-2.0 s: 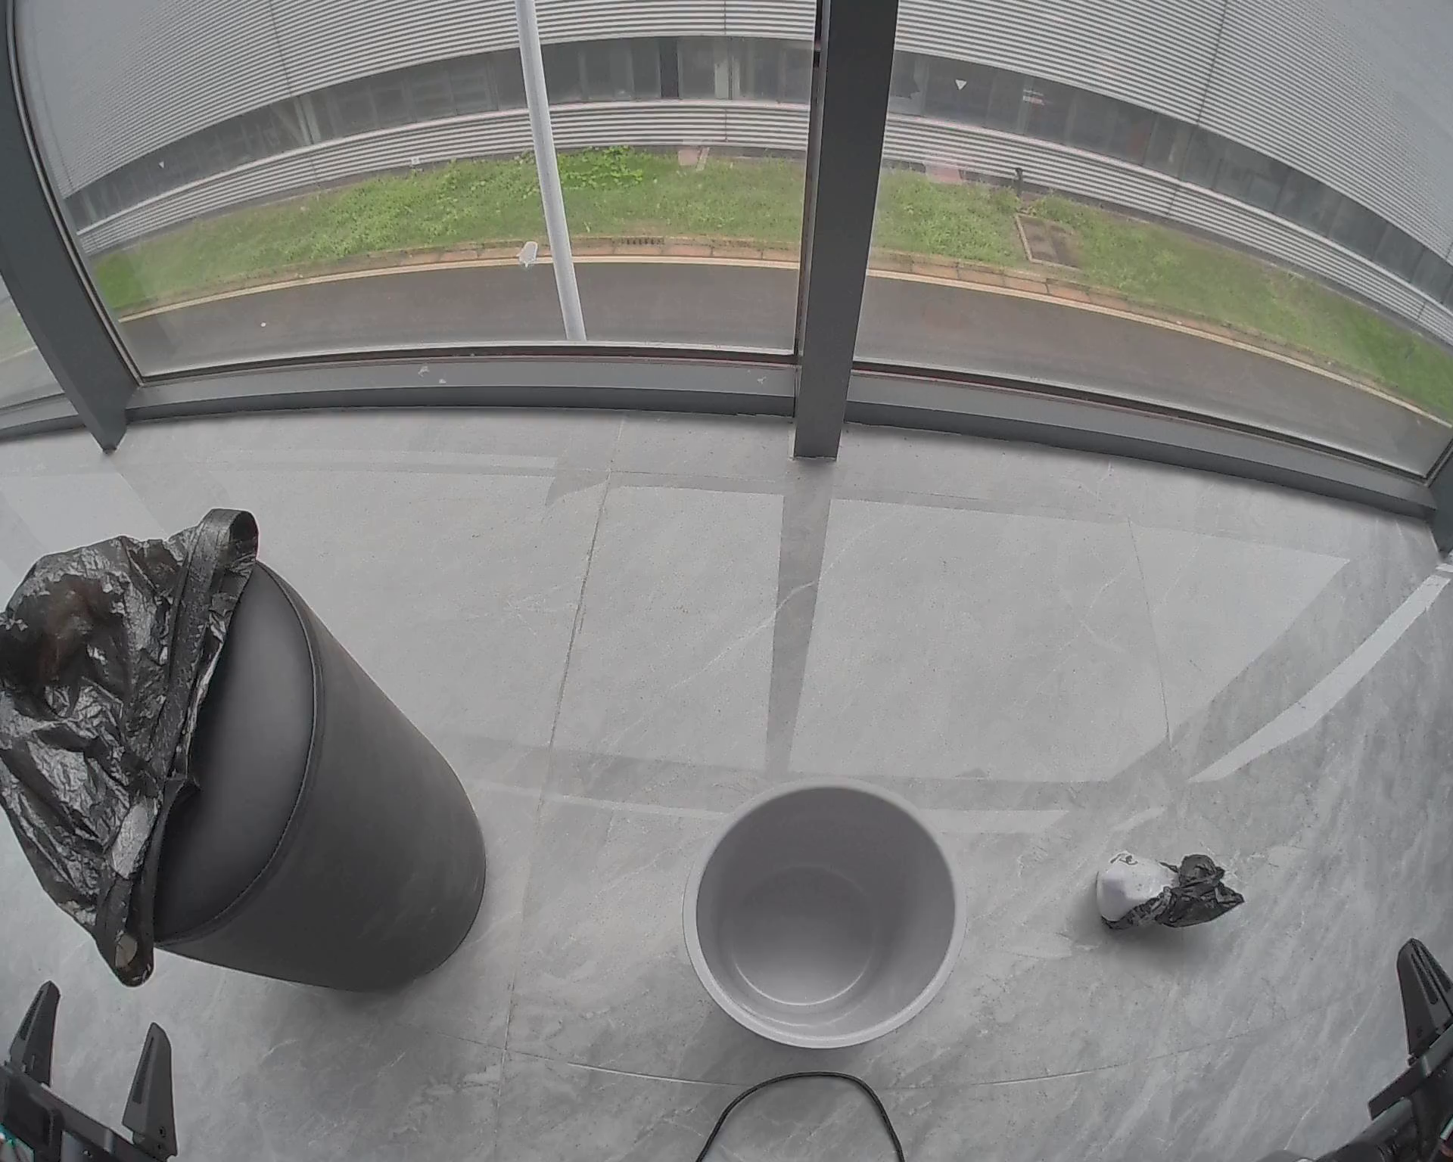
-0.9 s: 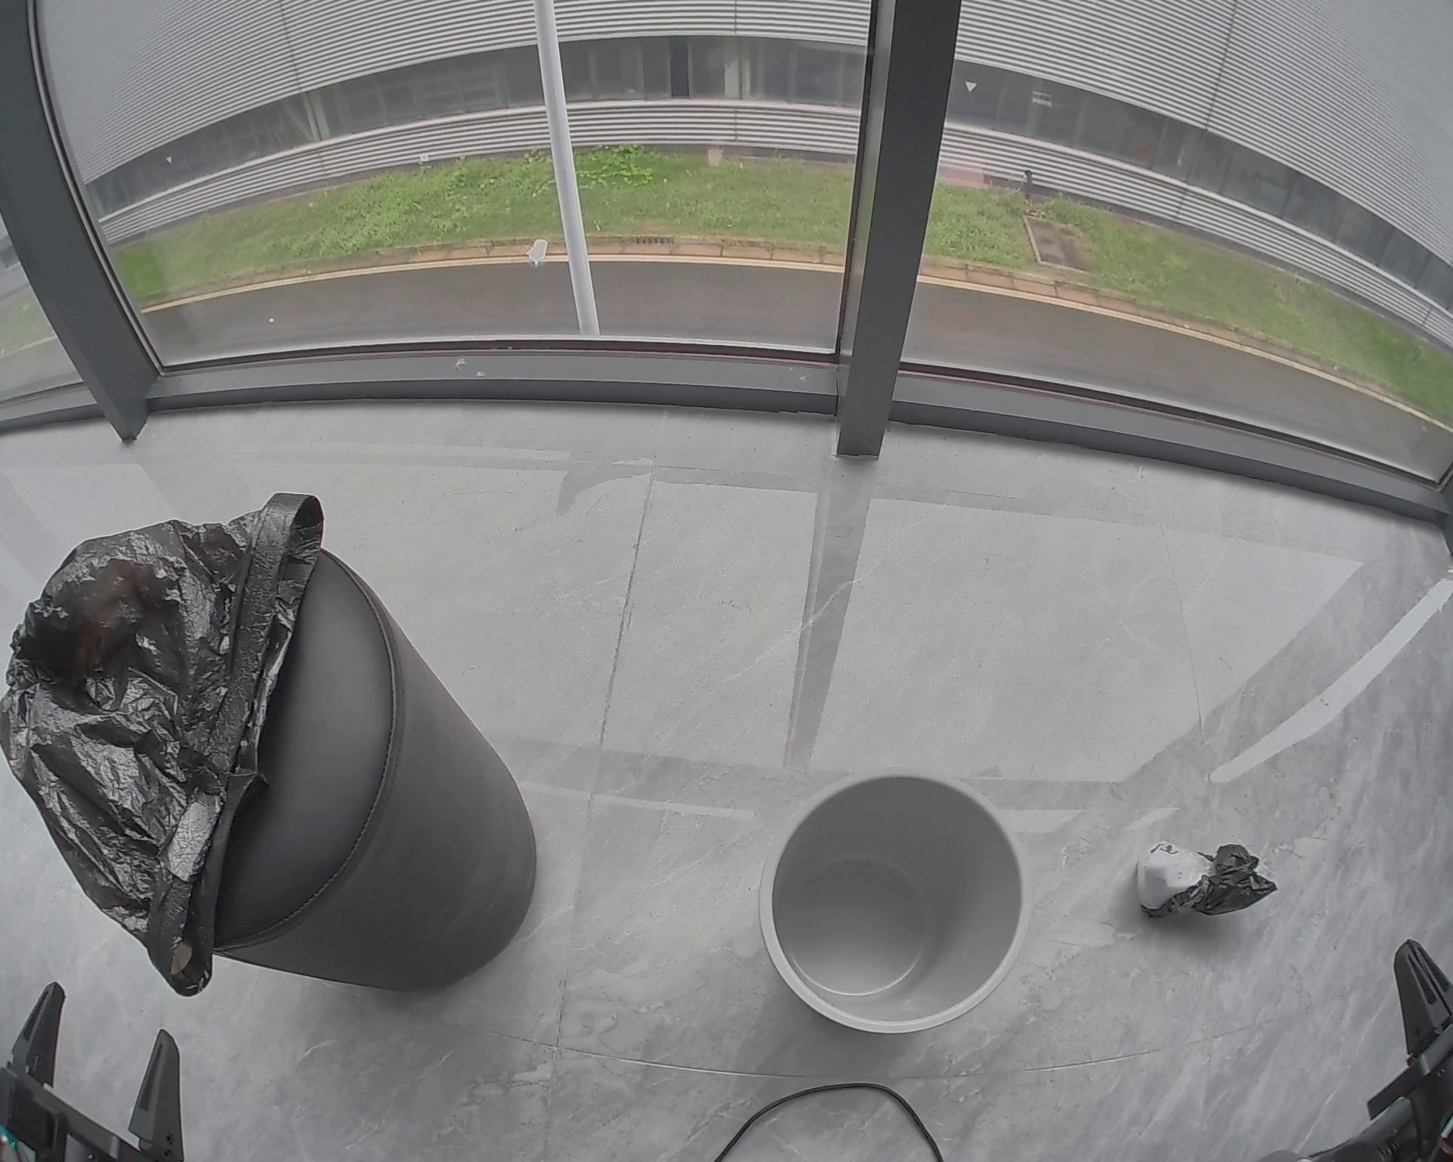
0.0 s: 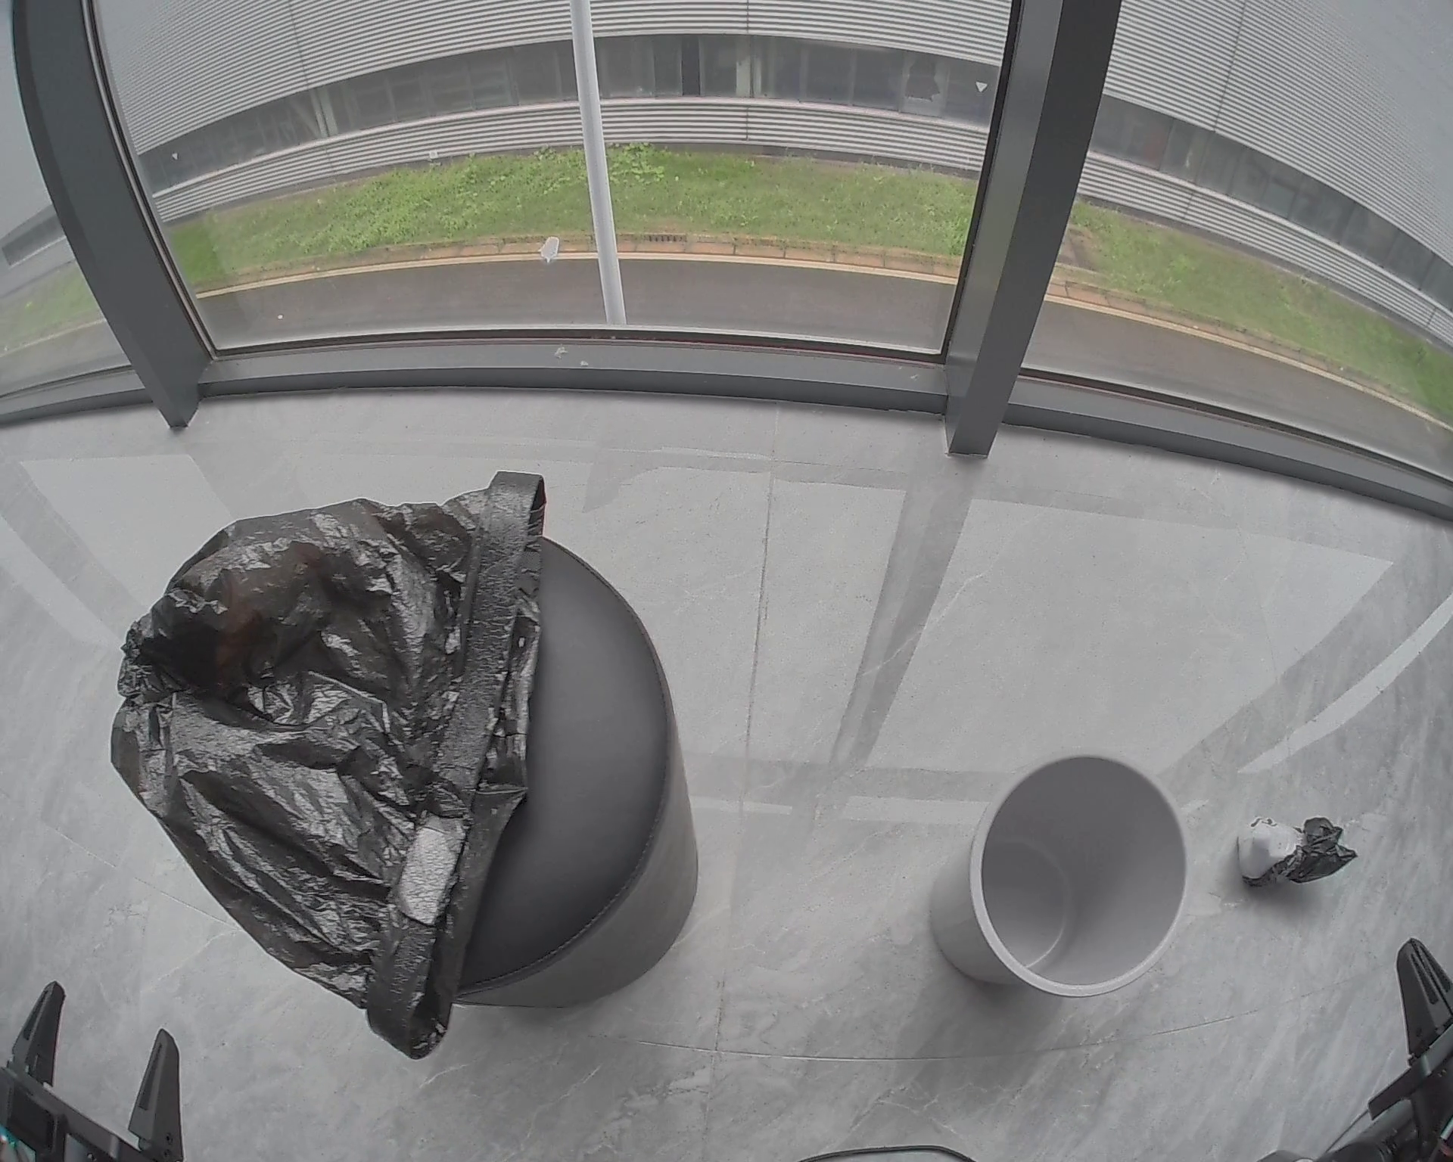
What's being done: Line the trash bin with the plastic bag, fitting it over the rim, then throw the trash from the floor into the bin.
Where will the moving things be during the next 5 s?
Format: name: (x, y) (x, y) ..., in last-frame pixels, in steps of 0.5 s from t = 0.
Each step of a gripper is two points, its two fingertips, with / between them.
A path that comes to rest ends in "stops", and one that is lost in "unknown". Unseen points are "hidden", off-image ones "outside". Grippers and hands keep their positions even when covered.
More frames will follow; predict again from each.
black plastic bag: (345, 726) (413, 744) (413, 744) (413, 744) (413, 744) (413, 744) (413, 744) (414, 745) (418, 747) (415, 751) (397, 765)
robot's left gripper: (63, 988)/(165, 1036) (61, 987)/(164, 1034) (12, 904)/(103, 976) (258, 932)/(342, 1021) (375, 1010)/(477, 1084) (396, 996)/(522, 1058) (392, 1007)/(525, 1088) (430, 992)/(572, 1065) (439, 1012)/(529, 1051) (469, 1028)/(476, 1031) (377, 1041)/(384, 1044)

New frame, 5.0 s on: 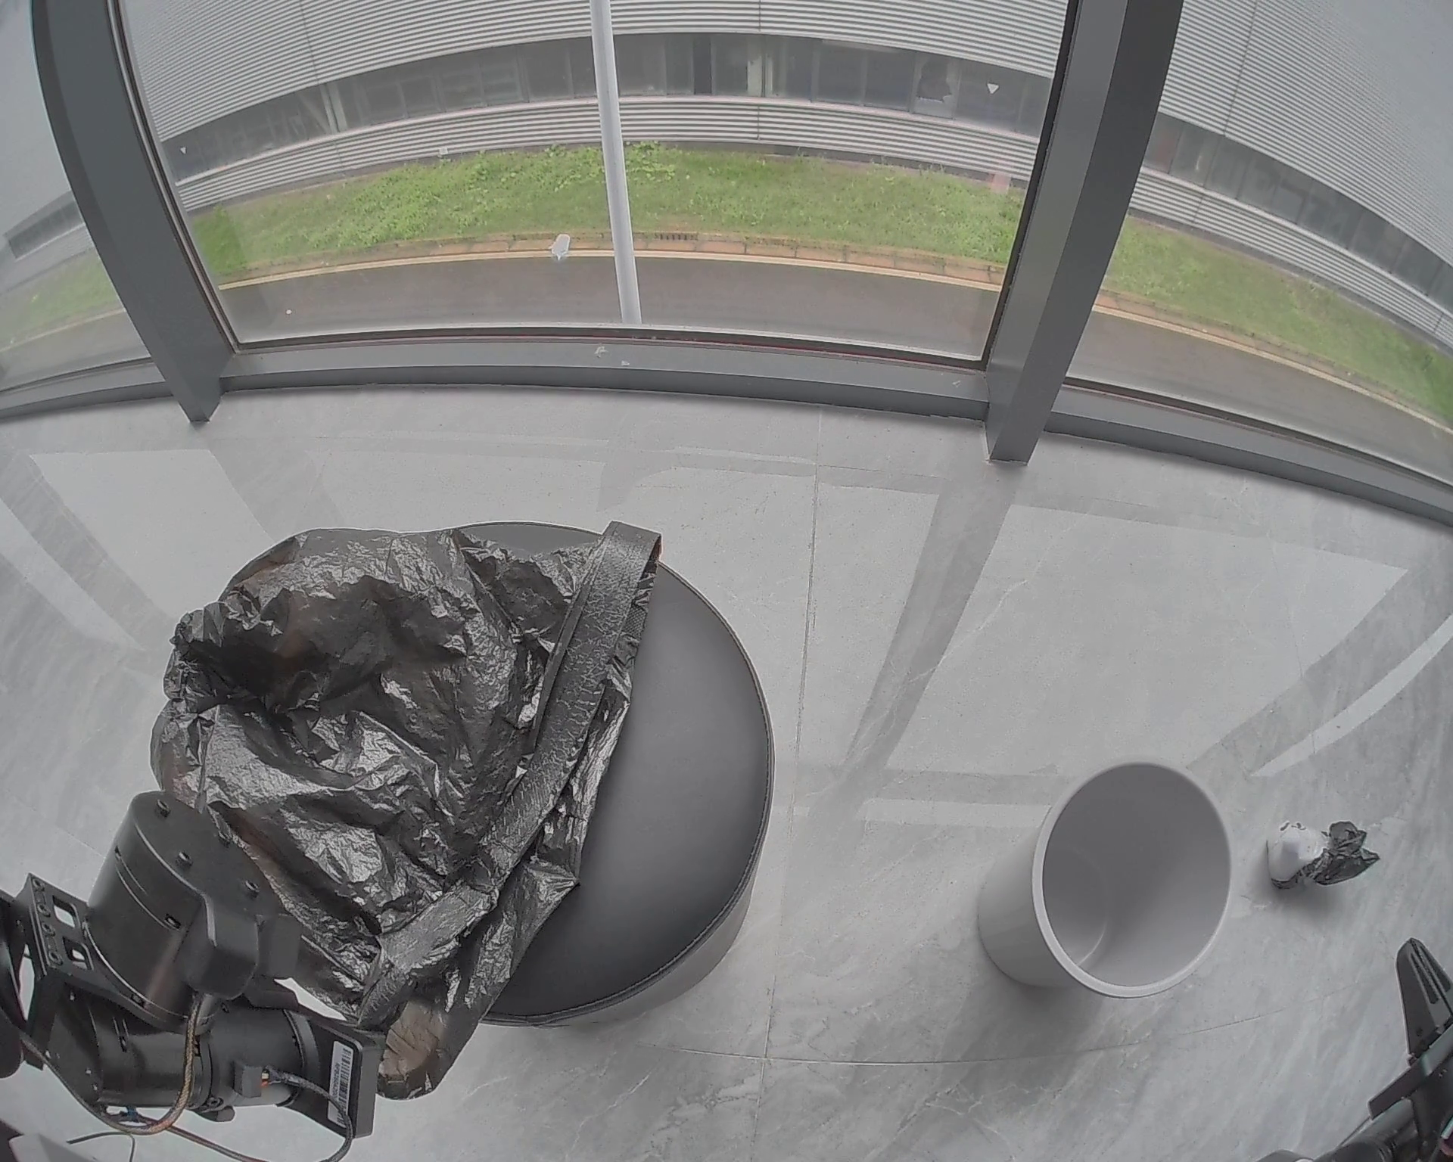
black plastic bag: (397, 765) (400, 761) (402, 757) (404, 753) (404, 753) (404, 753) (403, 756) (400, 753) (407, 706) (400, 683) (406, 619)
robot's left gripper: (377, 1041)/(384, 1044) (316, 1007)/(449, 1067) (353, 1027)/(485, 1086) (349, 1054)/(473, 1101) (358, 1058)/(476, 1087) (376, 1029)/(495, 1063) (407, 1038)/(434, 1047) (401, 1038)/(407, 1041) (320, 898)/(326, 902) (243, 836)/(249, 841) (195, 631)/(200, 635)
robot's right gripper: (1414, 944)/(1418, 941) (1414, 944)/(1418, 941) (1414, 944)/(1418, 941) (1414, 944)/(1418, 941) (1414, 944)/(1418, 941) (1414, 944)/(1418, 941) (1414, 944)/(1418, 941) (1414, 944)/(1418, 941) (1412, 944)/(1416, 942) (1349, 987)/(1400, 942) (1388, 936)/outside

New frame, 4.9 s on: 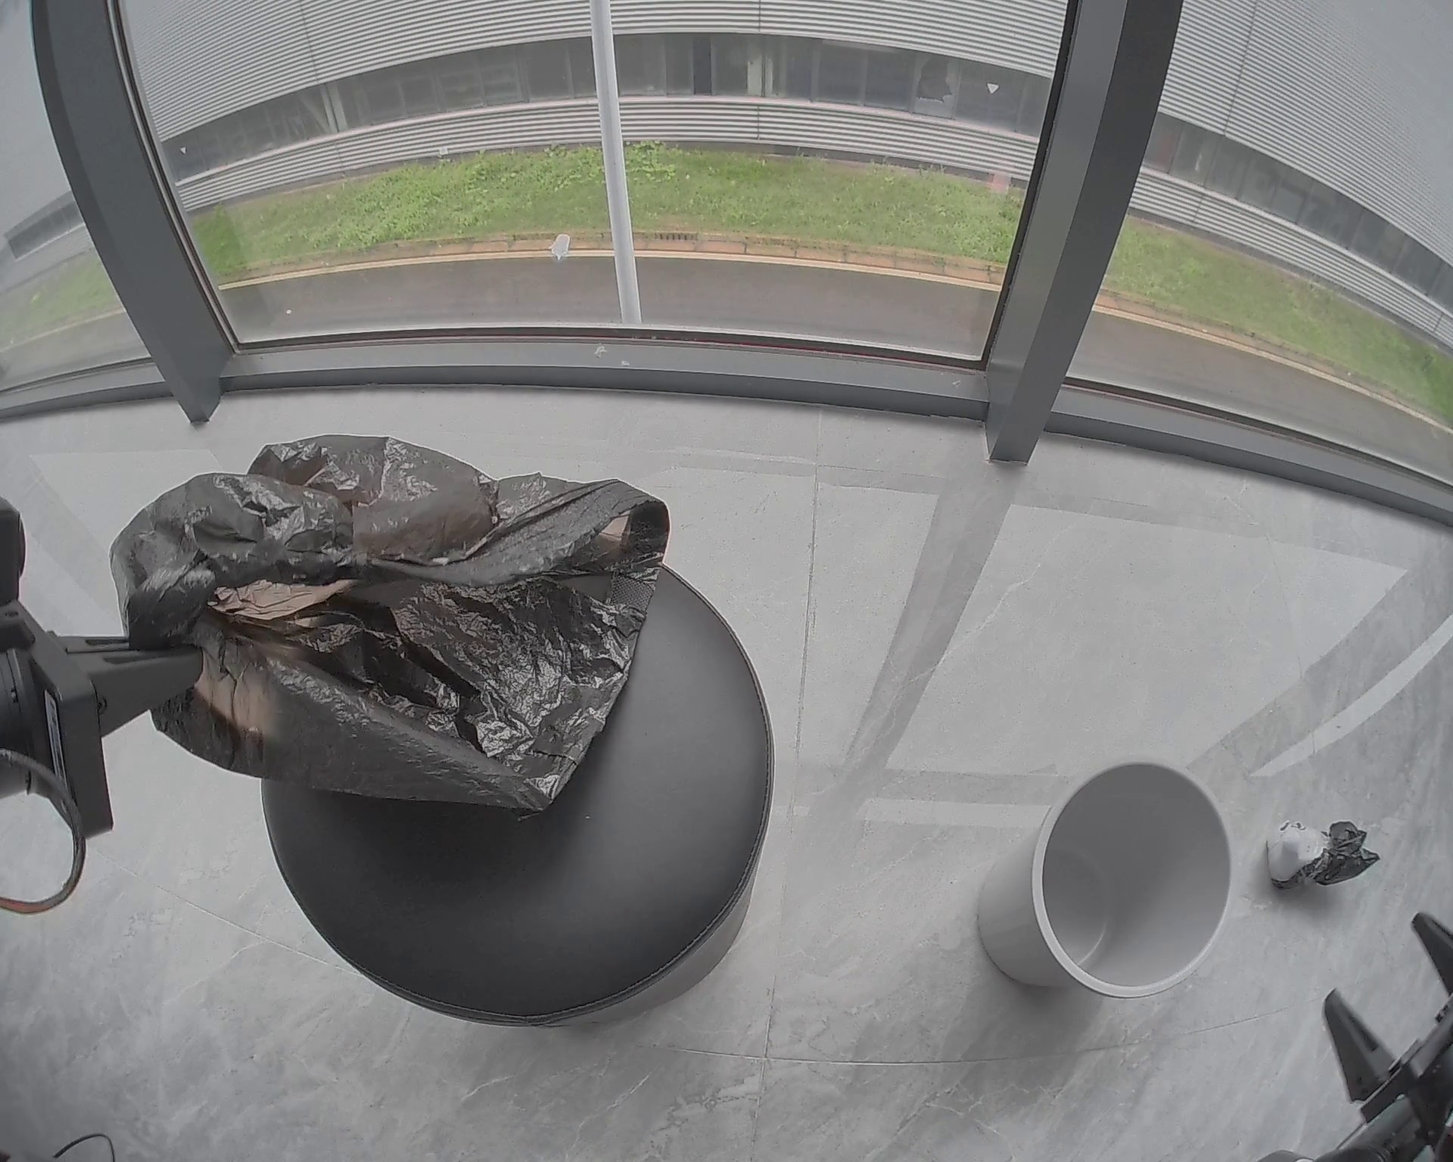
black plastic bag: (404, 620) (415, 615) (425, 588) (418, 554) (411, 541) (405, 544) (400, 558) (443, 558) (683, 536) (757, 529) (813, 534)
crumpled black and white trash: (1319, 853) (1319, 853) (1319, 853) (1319, 853) (1319, 853) (1319, 853) (1319, 853) (1319, 853) (1319, 853) (1308, 858) (1283, 866)
robot's left gripper: (190, 653)/(195, 657) (228, 607)/(234, 611) (259, 539)/(264, 543) (258, 452)/(263, 458) (255, 424)/(260, 430) (243, 417)/(248, 425) (239, 469)/(244, 477) (232, 483)/(238, 491) (412, 391)/(418, 396) (545, 398)/(552, 400) (560, 469)/(567, 472)
robot's right gripper: (1343, 989)/(1424, 917) (1440, 704)/outside (1164, 388)/(1240, 343) (695, 493)/(797, 413) (593, 519)/(706, 442) (585, 500)/(695, 425) (551, 511)/(642, 438) (651, 467)/(656, 463) (914, 416)/(919, 414) (1024, 367)/(1029, 365) (1071, 420)/(1076, 417)

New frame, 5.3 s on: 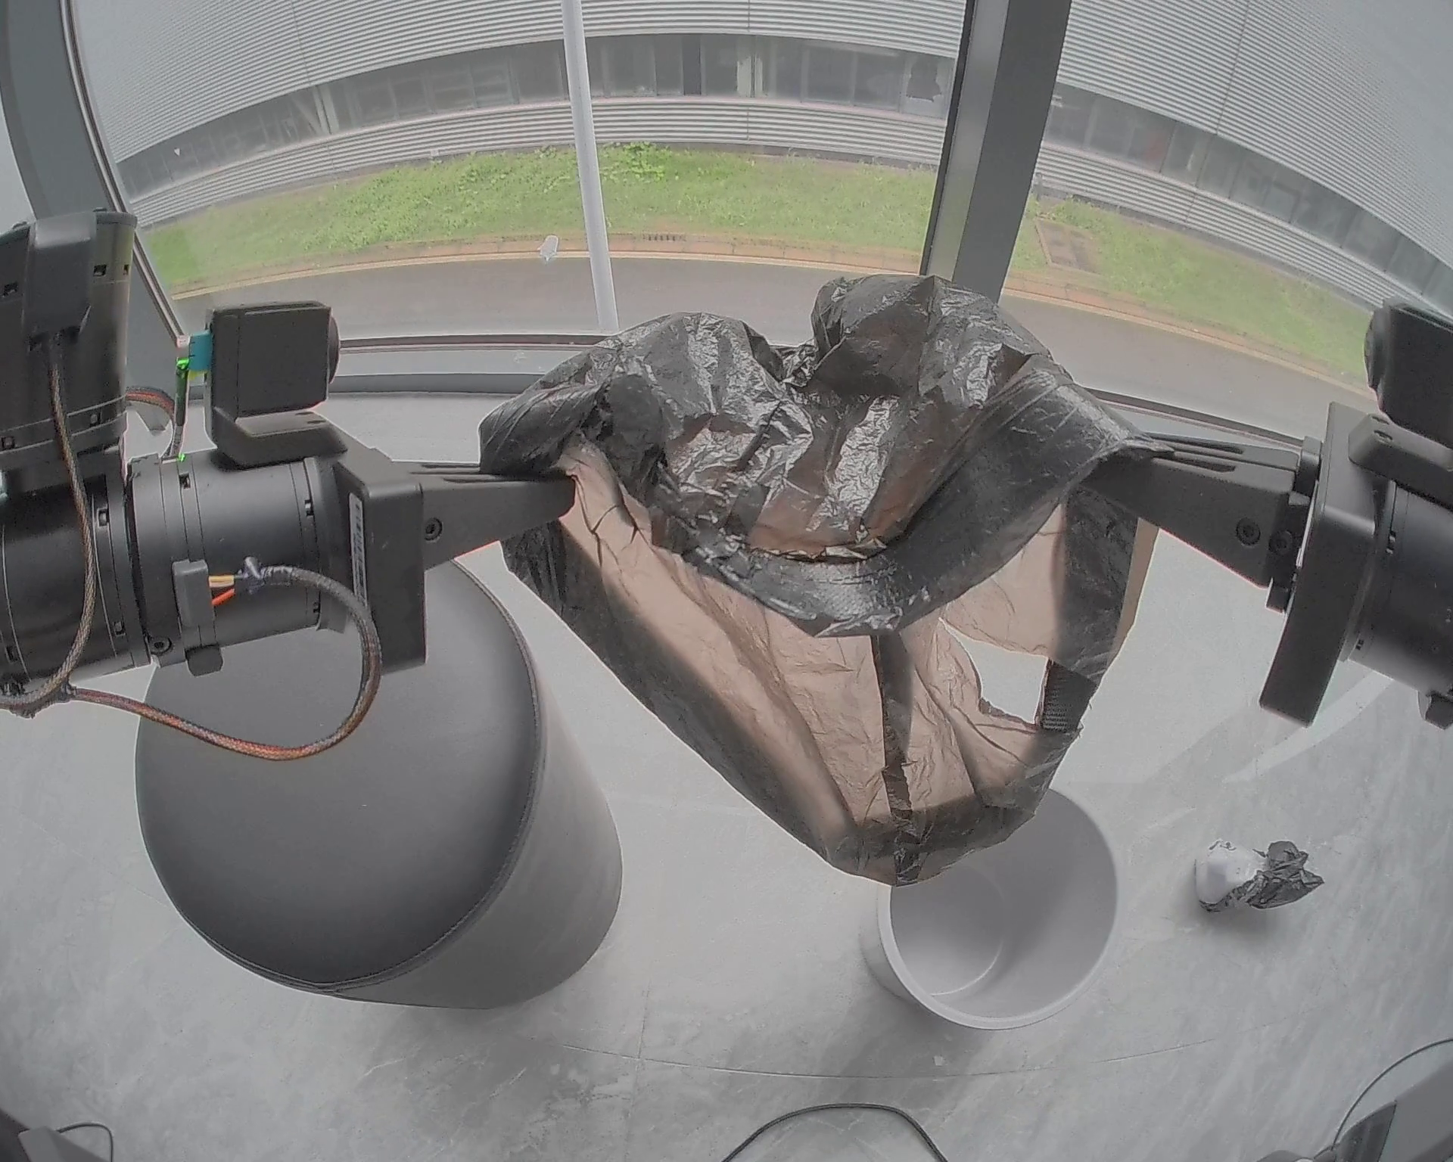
black plastic bag: (831, 549) (837, 582) (843, 619) (848, 659) (871, 762) (880, 816) (879, 837) (879, 806) (884, 760) (869, 749) (910, 751)
crumpled black and white trash: (1256, 876) (1215, 878) (1195, 856) (1189, 818) (1184, 787) stops
robot's left gripper: (561, 481)/(568, 484) (565, 596)/(572, 600) (571, 651)/(578, 655) (605, 680)/(612, 683) (698, 742)/(703, 741) (733, 868)/(737, 867) (758, 808)/(761, 805) (763, 771)/(766, 768) (772, 744)/(774, 741) (744, 733)/(746, 730) (813, 738)/(816, 736)
robot's right gripper: (1096, 425)/(1100, 422) (1098, 430)/(1103, 426) (1081, 498)/(1086, 493) (1072, 569)/(1077, 565) (1055, 738)/(1060, 733) (1035, 831)/(1039, 828) (977, 785)/(981, 785) (957, 734)/(961, 735) (991, 631)/(995, 630) (968, 619)/(971, 616) (1041, 634)/(1045, 631)

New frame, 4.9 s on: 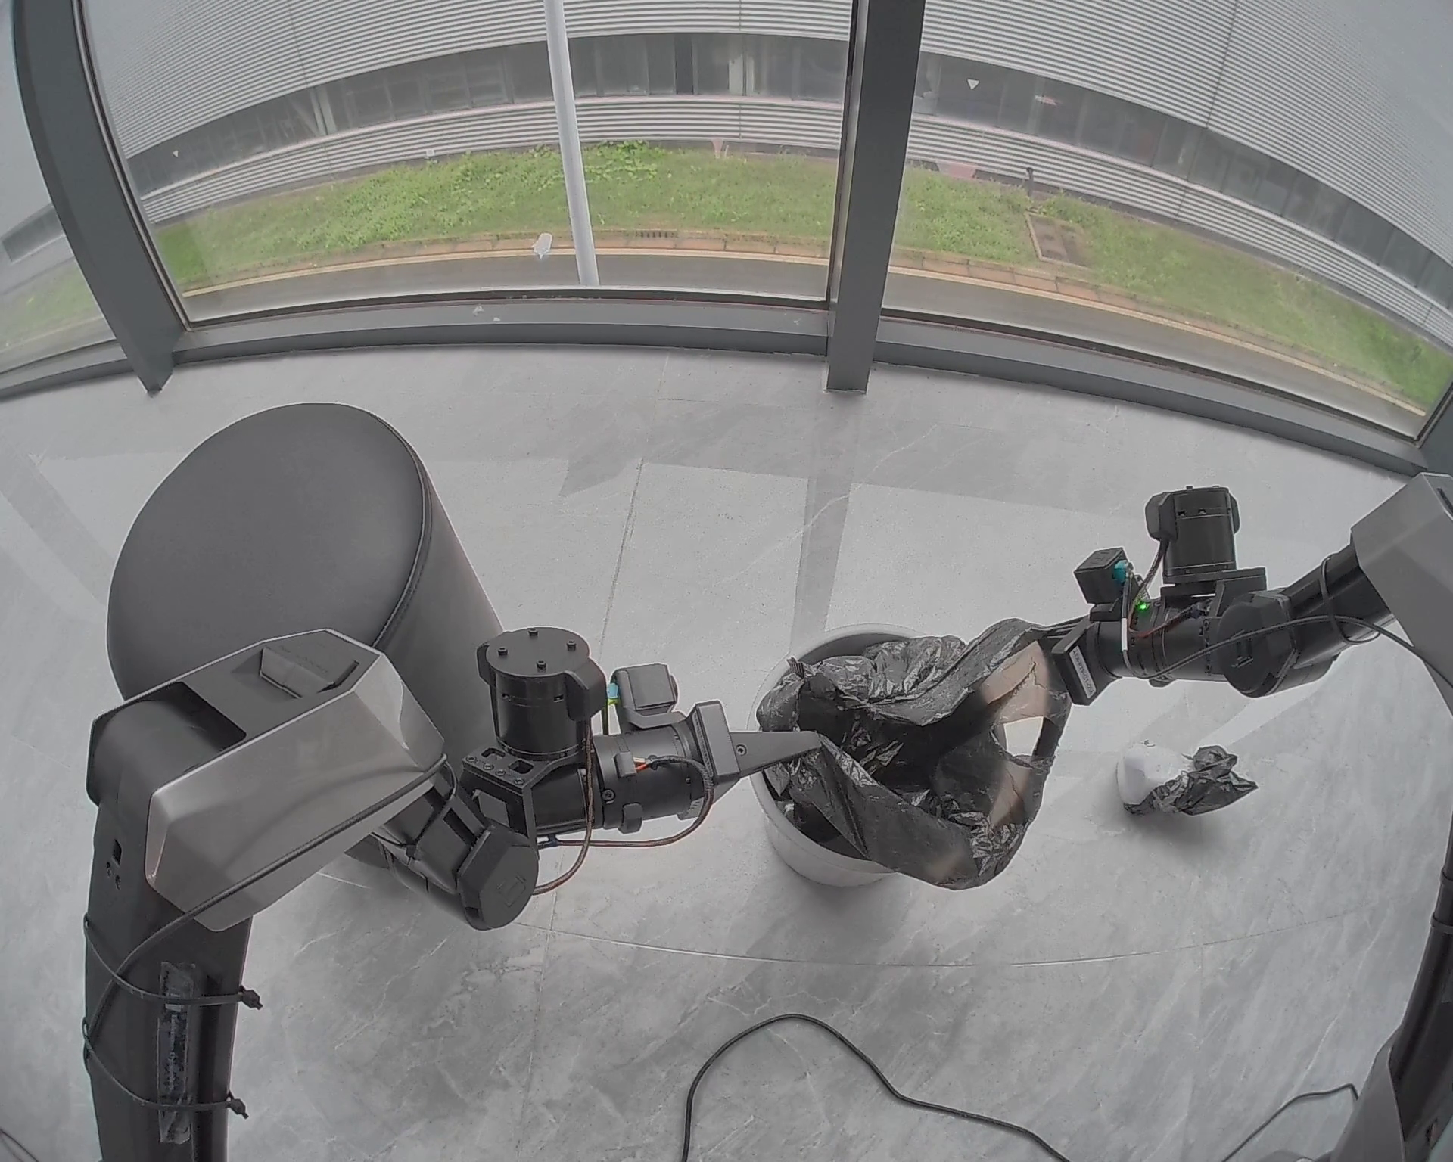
black plastic bag: (913, 751) (901, 751) (906, 753) (898, 757) (877, 760) stops
robot's left gripper: (814, 739)/(816, 737) (824, 709)/(826, 707) (844, 722)/(846, 720) (831, 739)/(834, 737) (775, 774)/(778, 772) (745, 778)/(748, 777) (710, 765)/(767, 733) (680, 778)/(747, 746) (679, 752)/(748, 718) (723, 752)/(787, 714) (750, 764)/(811, 730)
robot's right gripper: (1041, 633)/(1044, 630) (1033, 681)/(1086, 631) (980, 716)/(1041, 634) (894, 681)/(959, 595) (882, 630)/(953, 550) (856, 600)/(931, 528) (846, 584)/(924, 516) (826, 596)/(905, 528) (898, 623)/(976, 554) (942, 595)/(1024, 526) (1006, 571)/(1090, 504)

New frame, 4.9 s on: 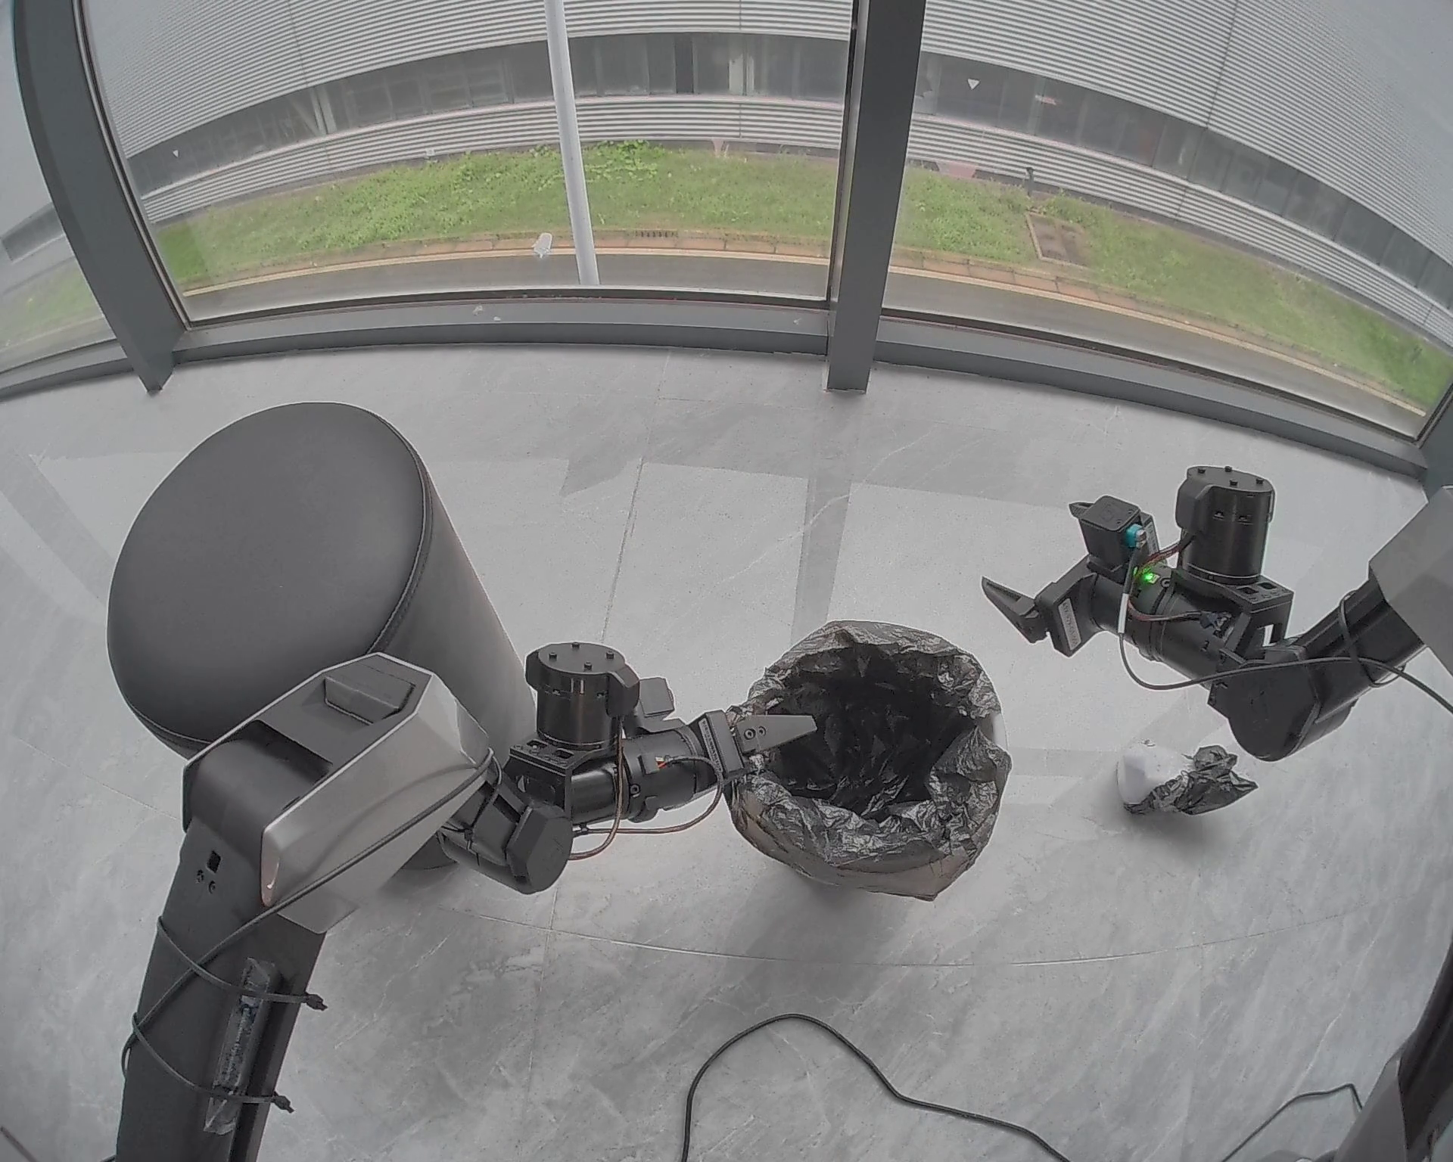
black plastic bag: (869, 758) (876, 756) (876, 756) (875, 756) (873, 756) (843, 757) (817, 761) (806, 766) (795, 771) stops
crumpled black and white trash: (1183, 781) (1183, 781) (1183, 781) (1183, 781) (1183, 781) (1166, 781) (1152, 783) (1145, 787) (1139, 791) (1130, 817) (1122, 849)
robot's left gripper: (749, 756)/(810, 720) (761, 735)/(815, 703) (743, 794)/(797, 761) (724, 764)/(778, 732) (672, 698)/(727, 652) (665, 685)/(716, 622) (703, 690)/(756, 635) (698, 716)/(752, 665) (700, 737)/(754, 688) (699, 736)/(752, 687) (691, 716)/(742, 667)
robot's right gripper: (991, 575)/(1075, 507) (1042, 591)/(1127, 521) (1044, 631)/(1127, 560) (1129, 680)/(1207, 620) (1198, 689)/(1259, 635) (1192, 720)/(1236, 656) (1164, 733)/(1200, 667) (1101, 764)/(1127, 693) (1107, 790)/(1130, 719) (1094, 836)/(1117, 768) (1090, 851)/(1092, 845)

